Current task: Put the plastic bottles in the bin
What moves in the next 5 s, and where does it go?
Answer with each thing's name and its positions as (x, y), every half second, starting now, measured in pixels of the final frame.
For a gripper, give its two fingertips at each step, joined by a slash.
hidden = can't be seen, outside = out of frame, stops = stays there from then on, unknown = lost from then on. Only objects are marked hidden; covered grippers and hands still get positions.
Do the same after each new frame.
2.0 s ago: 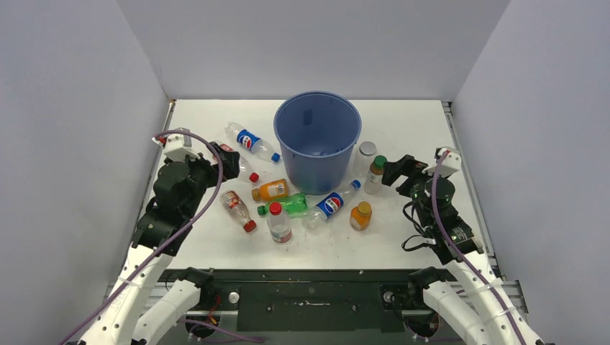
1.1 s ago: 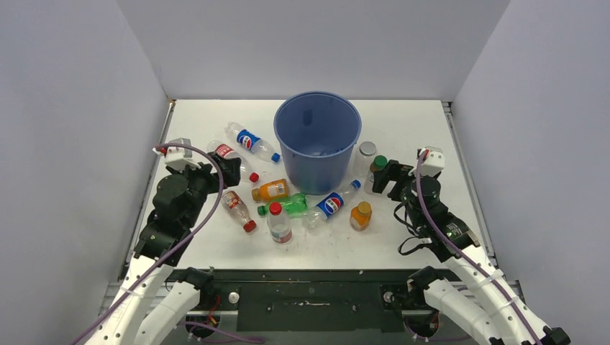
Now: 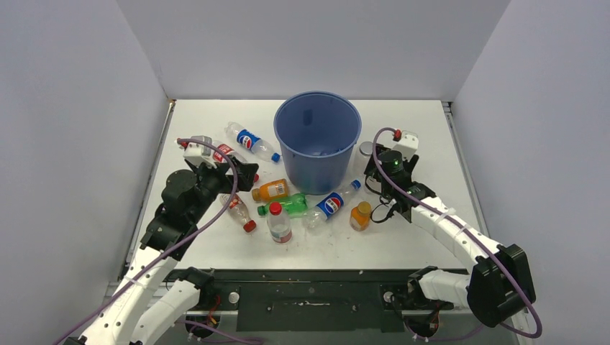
green-capped brown drink bottle: hidden hidden (387, 144) (334, 153) (316, 167) (297, 177) (292, 173) (271, 160) (284, 156) (287, 158) (292, 158)
robot's left gripper: (229, 163)/(256, 164) (229, 163)/(256, 164) (212, 154)/(242, 154) (280, 142)/(287, 172) (307, 162)/(308, 195) (302, 158)/(308, 191) (306, 172)/(307, 189) (283, 147)/(286, 166) (293, 148)/(298, 165) (296, 148)/(304, 163) (295, 153)/(303, 169)
robot's right gripper: (375, 162)/(395, 168) (379, 163)/(390, 166) (410, 128)/(423, 131) (347, 143)/(353, 136) (328, 142)/(329, 133) (305, 154)/(305, 144) (304, 160)/(308, 135) (323, 182)/(329, 154) (319, 165)/(329, 135) (283, 131)/(305, 104) (270, 139)/(291, 121)

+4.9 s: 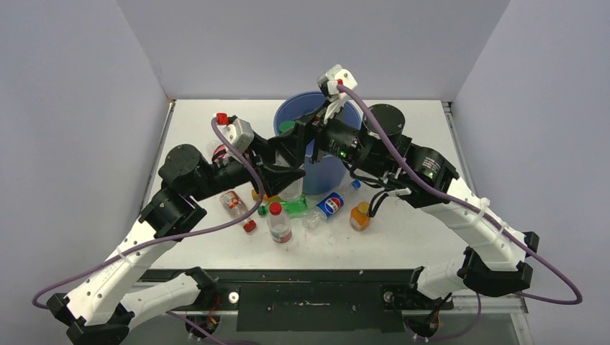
green-capped brown drink bottle: (290, 160) (306, 143) (319, 123) (323, 123) (321, 131) stops
orange juice bottle with wide yellow cap: (360, 216) (360, 216) (360, 216) (360, 216) (360, 216) (360, 216) (360, 216) (360, 216) (360, 216) (357, 214) (344, 195)
robot's left gripper: (296, 153)/(304, 169) (284, 147)/(301, 178) (226, 148)/(258, 163) (223, 157)/(255, 167) (227, 158)/(259, 168) (227, 158)/(259, 168) (222, 159)/(254, 167) (229, 160)/(261, 170) (235, 161)/(266, 173) stops
robot's right gripper: (270, 140)/(290, 122) (276, 135)/(289, 124) (322, 88)/(338, 85) (318, 111)/(330, 108) (306, 118)/(330, 113) (323, 101)/(353, 97) (382, 157)/(412, 161) (357, 201)/(383, 200) (351, 205)/(375, 205) (356, 205)/(369, 205) (360, 182)/(372, 180)

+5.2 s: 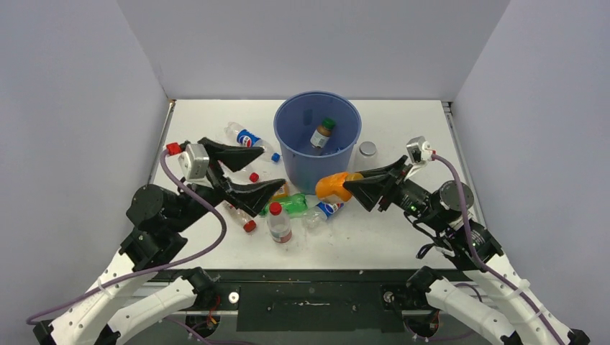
orange juice bottle with wide yellow cap: (338, 186) (316, 196) (311, 196) (303, 176) (296, 90) (310, 110) (314, 145) hidden hidden hidden hidden
robot's left gripper: (266, 149)/(286, 178) (309, 182)/(312, 215) (319, 196)/(322, 215) (307, 175)/(313, 195) (300, 89)/(316, 98) (304, 110)/(319, 116) (295, 92)/(322, 101) (234, 159)/(261, 173) (265, 204)/(285, 217) (265, 198)/(283, 210) (273, 202)/(284, 209)
robot's right gripper: (344, 181)/(352, 173) (327, 193)/(328, 182) (318, 193)/(319, 181) (337, 190)/(348, 164) (355, 181)/(379, 175) (361, 183)/(387, 181) (373, 181)/(400, 182) (367, 193)/(393, 191) (348, 205)/(372, 198) (345, 205)/(368, 198) (344, 205)/(367, 198)

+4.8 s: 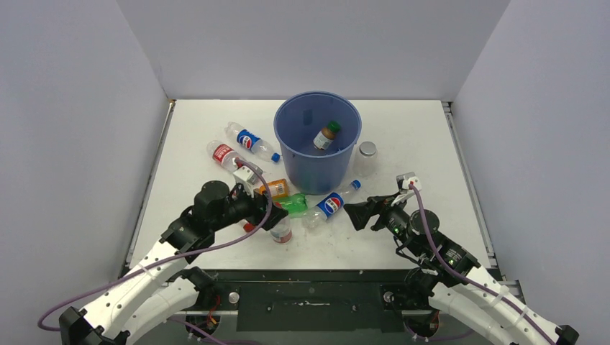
red-capped water bottle with red and white label: (279, 224) (285, 232) (297, 217) (306, 220) (307, 218) (328, 190) (344, 127) (338, 102) (336, 108) (325, 122) (316, 132)
robot's left gripper: (271, 200)/(287, 211) (274, 202)/(281, 207) (285, 182)/(288, 191) (307, 182)/(306, 192) (305, 181)/(305, 190) (282, 164)/(290, 196) (243, 160)/(269, 179) (239, 160)/(266, 177) (238, 161)/(265, 178) (238, 161)/(266, 179) (246, 166)/(273, 182)
robot's right gripper: (344, 205)/(367, 198) (343, 207)/(365, 199) (318, 221)/(328, 202) (314, 221)/(318, 197) (292, 236)/(298, 211) (306, 208)/(312, 196) (351, 118)/(368, 113) (328, 95)/(343, 93) (328, 101)/(348, 99) (325, 102)/(356, 99) (358, 148)/(384, 140)

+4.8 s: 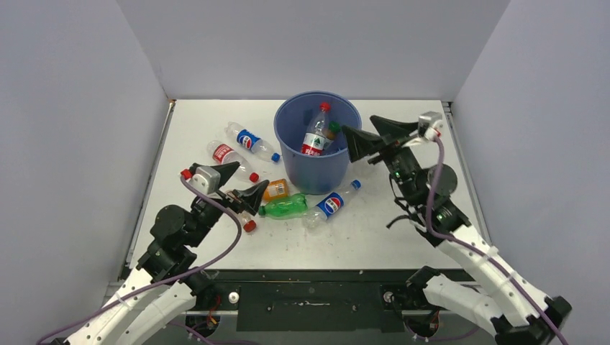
clear bottle with silver cap: (364, 159) (364, 159) (364, 159) (364, 159) (364, 159) (366, 159) (368, 159) (370, 159) (380, 157) (372, 158) (338, 178)
robot's left gripper: (241, 162)/(269, 179) (245, 169)/(273, 183) (246, 170)/(274, 184) (247, 171)/(275, 186) (247, 172)/(276, 187) (248, 172)/(276, 188) (249, 173)/(277, 189) (249, 172)/(277, 188) (249, 172)/(277, 188) (241, 168)/(270, 185) (292, 163)/(304, 198)
robot's right gripper: (345, 125)/(373, 115) (369, 178)/(397, 183) (382, 151)/(405, 163) (370, 140)/(394, 150) (361, 142)/(385, 151) (365, 144)/(385, 151) (367, 146)/(389, 153) (369, 147)/(387, 152) (380, 144)/(399, 150) (390, 133)/(409, 138) (352, 168)/(358, 157)

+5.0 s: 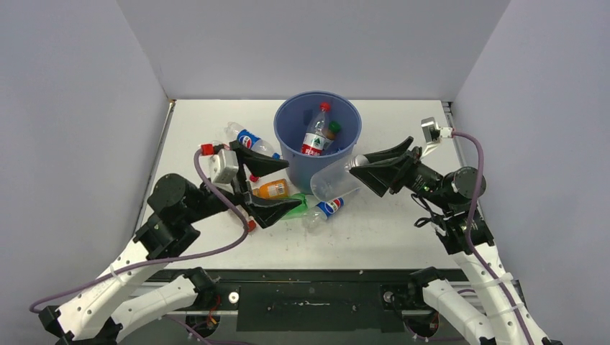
clear bottle with silver cap: (338, 178) (334, 190) (336, 185) (338, 148) (341, 110) (338, 127) (335, 150) stops
robot's left gripper: (291, 163)/(303, 198) (333, 174)/(342, 207) (340, 183)/(345, 203) (339, 109)/(355, 126) (337, 107)/(354, 117) (333, 124)/(353, 137) (313, 96)/(339, 115) (218, 163)/(249, 161) (213, 216)/(235, 198) (216, 213)/(237, 194) (225, 212)/(235, 201)
robot's right gripper: (353, 168)/(358, 157) (343, 178)/(346, 166) (345, 180)/(350, 162) (399, 177)/(422, 165) (399, 181)/(424, 179) (398, 181)/(424, 180) (392, 179)/(418, 179) (373, 190)/(397, 195) (366, 197)/(388, 201) stops

